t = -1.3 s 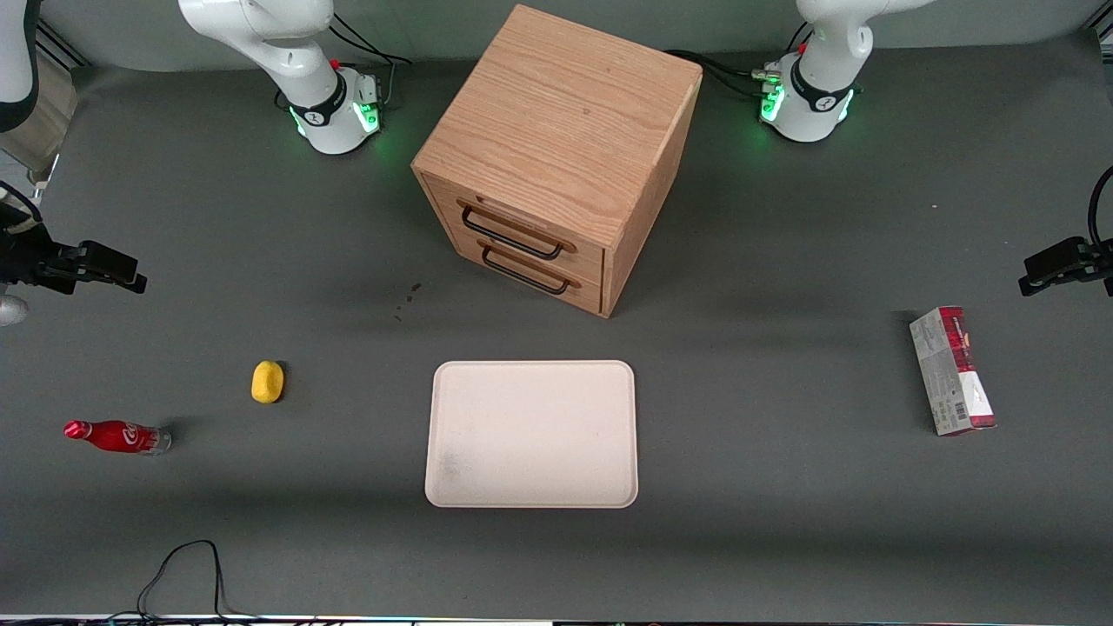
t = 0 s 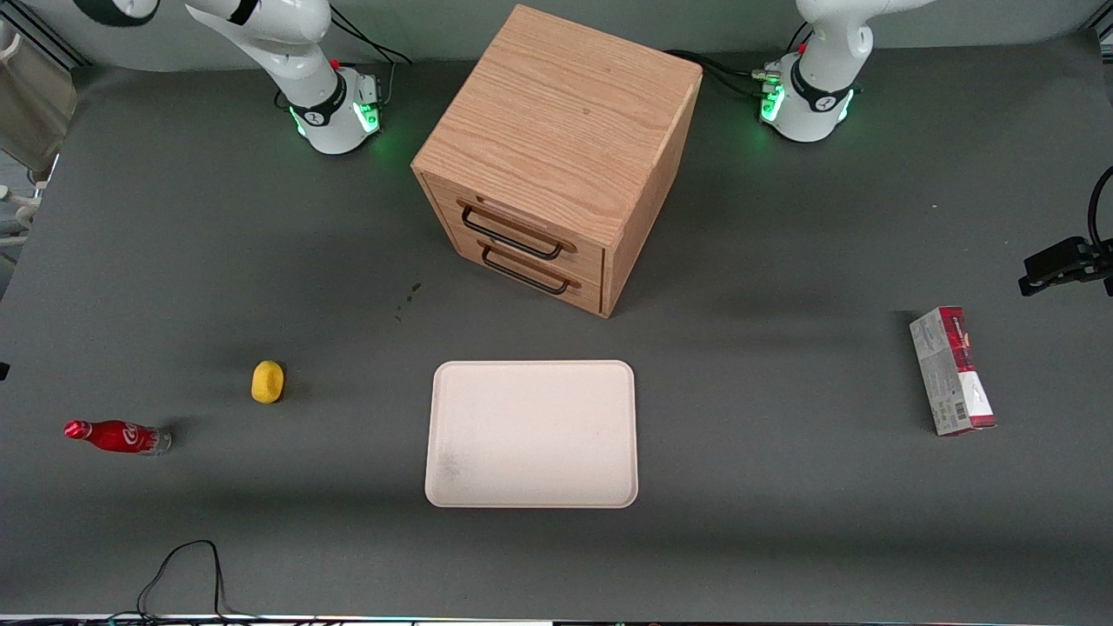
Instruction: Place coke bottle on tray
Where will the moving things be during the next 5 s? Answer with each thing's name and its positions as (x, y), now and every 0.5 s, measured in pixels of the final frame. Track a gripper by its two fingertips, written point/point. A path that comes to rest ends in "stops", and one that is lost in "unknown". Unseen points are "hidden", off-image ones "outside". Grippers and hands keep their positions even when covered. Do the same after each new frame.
red coke bottle: (122, 436) (122, 436) (122, 436) (122, 436) (122, 436) (121, 436) (120, 436) (114, 439) (61, 409) (106, 392) (170, 378)
gripper: outside/(7, 374) outside (3, 417)/(60, 417) (38, 431)/(91, 432) (57, 428)/(106, 429) (63, 427)/(110, 428) (84, 428)/(100, 428) (80, 429)/(97, 428) (12, 397)/(31, 394) outside outside

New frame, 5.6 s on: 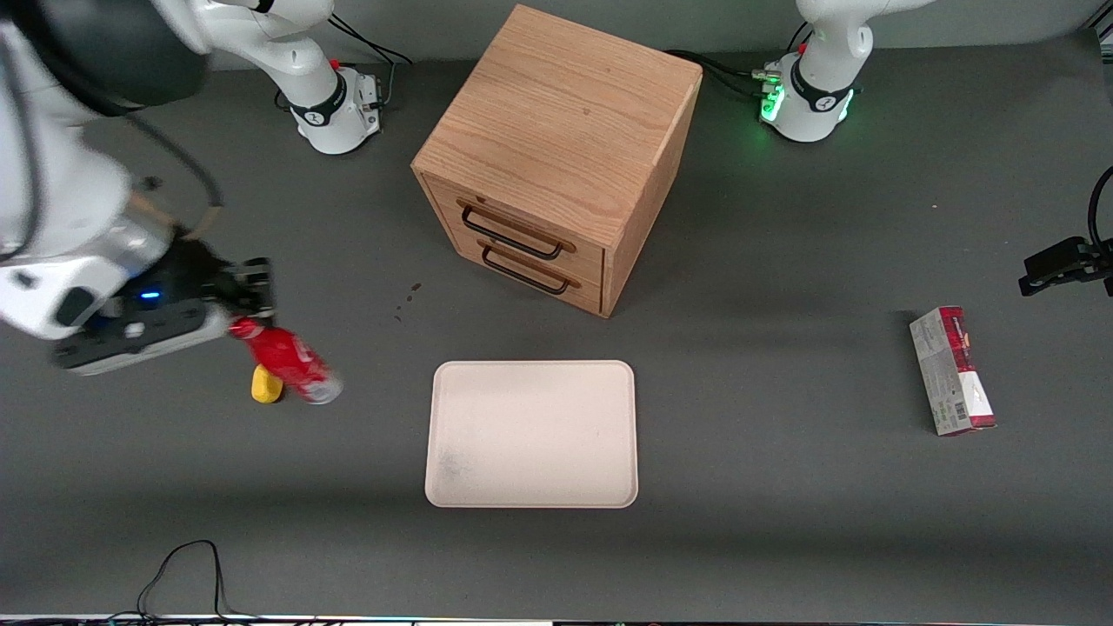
red coke bottle: (290, 362) (401, 373) (435, 428) (435, 449) (445, 457) stops
gripper: (248, 331)/(273, 323) (364, 341)/(387, 336) (408, 410)/(428, 406) (410, 433)/(428, 429) (421, 441)/(439, 437) (388, 435)/(440, 423) (302, 348)/(369, 339) (161, 307)/(232, 307) (100, 293)/(165, 295) (89, 290)/(153, 292) (74, 283)/(139, 286)

